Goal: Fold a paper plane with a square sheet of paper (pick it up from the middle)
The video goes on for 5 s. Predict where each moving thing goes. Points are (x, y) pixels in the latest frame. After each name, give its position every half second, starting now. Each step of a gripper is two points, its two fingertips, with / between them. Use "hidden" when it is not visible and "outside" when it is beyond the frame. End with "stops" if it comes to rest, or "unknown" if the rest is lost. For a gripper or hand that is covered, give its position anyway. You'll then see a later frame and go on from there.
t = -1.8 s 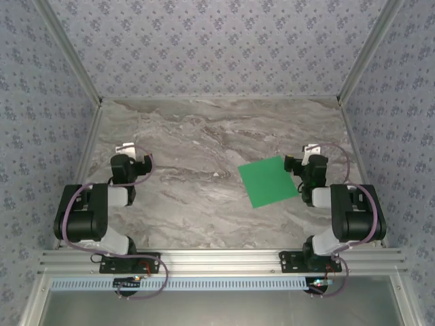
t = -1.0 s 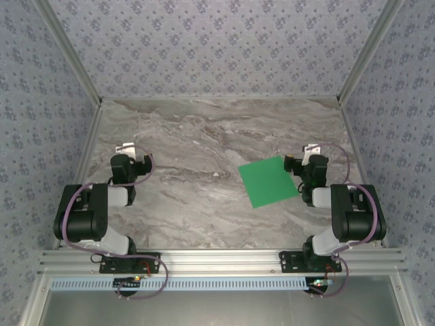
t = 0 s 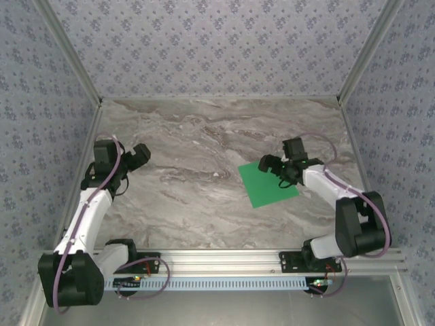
green square paper sheet: (268, 181) (266, 182) (228, 188) (228, 188) (232, 193) (236, 197) (236, 197) (236, 197) (239, 197) (232, 191) (226, 184)
robot's left gripper: (124, 163)/(144, 150) (137, 168)/(155, 156) (143, 170)/(161, 159) (149, 180)/(166, 167) (155, 181)/(172, 168) (159, 183)/(176, 170) (159, 184)/(176, 172) (159, 185)/(176, 172) (159, 185)/(176, 172) (169, 186)/(185, 173) (178, 187)/(195, 176)
robot's right gripper: (263, 166)/(283, 174) (247, 177)/(267, 184) (210, 187)/(231, 189) (216, 173)/(237, 175) (226, 185)/(247, 188) (224, 190)/(248, 188) (224, 193)/(248, 194) (224, 194)/(245, 196) (233, 194)/(245, 195) (214, 183)/(217, 184) (224, 180)/(228, 182)

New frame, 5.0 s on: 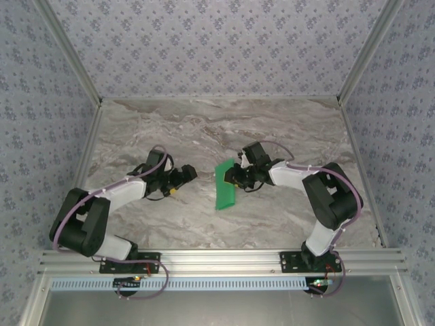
green square paper sheet: (226, 184) (232, 188) (238, 190) stops
robot's left gripper: (179, 187)/(195, 176) (189, 185)/(204, 175) (207, 184)/(217, 178) (218, 188)/(228, 183) (217, 185)/(226, 181) (209, 176)/(216, 171) (212, 180)/(218, 177) (223, 185)/(226, 184) (232, 186)/(232, 186) (231, 189)/(231, 189) (231, 190)/(231, 190)
robot's right gripper: (224, 180)/(228, 182) (232, 184)/(241, 188) (238, 185)/(249, 188) (241, 186)/(252, 189) (242, 186)/(253, 190) (242, 188)/(254, 192) (242, 189)/(254, 192) (242, 189)/(254, 192) (242, 190)/(254, 193) (242, 190)/(254, 192) (249, 179)/(257, 181)

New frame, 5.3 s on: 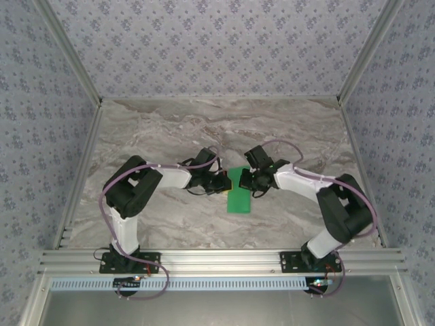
green square paper sheet: (239, 190) (240, 190) (240, 189) (241, 189) (241, 189) (241, 190) (241, 190) (238, 188) (233, 186) (228, 183) (228, 183)
robot's left gripper: (231, 190)/(231, 190) (231, 190)/(231, 190) (231, 191)/(231, 191) (230, 191)/(231, 191) (230, 190)/(230, 190) (230, 191)/(230, 191) (230, 190)/(230, 190) (230, 190)/(230, 190) (229, 189)/(229, 189) (218, 183)/(218, 183) (218, 183)/(218, 183)
robot's right gripper: (243, 185)/(244, 185) (243, 187)/(243, 187) (259, 186)/(259, 186) (246, 182)/(246, 182) (248, 174)/(248, 175) (248, 171)/(248, 171) (253, 169)/(253, 169) (243, 193)/(243, 193) (257, 207)/(258, 207) (233, 190)/(233, 190) (233, 199)/(233, 199)

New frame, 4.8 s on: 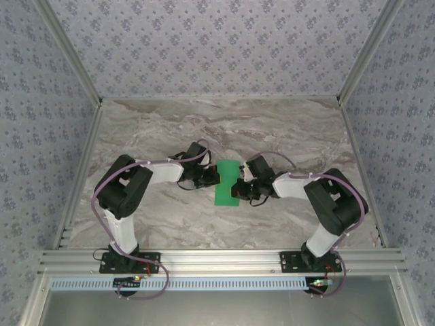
green square paper sheet: (228, 183) (228, 183) (224, 182) (220, 179) (224, 181) (229, 180) stops
robot's left gripper: (218, 183)/(218, 183) (217, 183)/(218, 183) (215, 180)/(215, 180) (211, 176)/(212, 176) (213, 174)/(214, 174) (221, 193)/(221, 193) (224, 192)/(224, 192) (223, 194)/(223, 194) (222, 194)/(222, 194) (221, 194)/(221, 194) (216, 191)/(216, 191)
robot's right gripper: (231, 195)/(231, 196) (236, 205)/(236, 205) (240, 186)/(241, 186) (227, 167)/(228, 167) (239, 177)/(239, 177) (236, 185)/(237, 185) (227, 188)/(227, 189) (227, 189)/(227, 189) (229, 189)/(229, 189) (261, 181)/(261, 181) (235, 186)/(236, 186)

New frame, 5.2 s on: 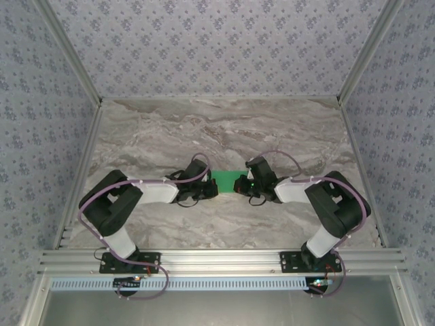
robot's left gripper: (216, 192)/(216, 192) (222, 187)/(222, 187) (218, 187)/(218, 187) (196, 188)/(196, 188) (166, 177)/(182, 168) (154, 188)/(175, 176) (159, 189)/(180, 179) (176, 190)/(195, 181) (196, 198)/(213, 189) (196, 196)/(213, 186) (180, 192)/(197, 180)
robot's right gripper: (234, 187)/(235, 187) (234, 186)/(234, 186) (233, 186)/(233, 186) (239, 185)/(239, 186) (218, 176)/(221, 176) (205, 182)/(210, 182) (231, 196)/(241, 194) (241, 179)/(251, 180) (231, 172)/(239, 173) (224, 176)/(237, 174) (222, 205)/(240, 200)

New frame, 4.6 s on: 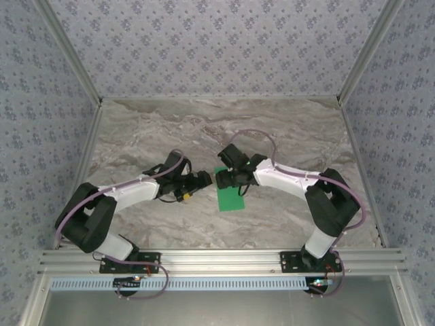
robot's left gripper: (192, 194)/(209, 183) (179, 193)/(196, 180) (178, 194)/(196, 182) (178, 194)/(196, 182) (178, 195)/(196, 183) (178, 195)/(196, 183) (178, 195)/(196, 183) (178, 195)/(196, 183) (182, 194)/(199, 182) (196, 189)/(209, 181) (212, 188)/(218, 183)
robot's right gripper: (222, 182)/(237, 179) (222, 206)/(240, 201) (217, 207)/(240, 201) (220, 205)/(240, 201) (219, 205)/(240, 201) (219, 205)/(240, 201) (219, 204)/(240, 202) (221, 207)/(239, 202) (223, 202)/(238, 202) (223, 199)/(236, 202) (223, 197)/(235, 200)

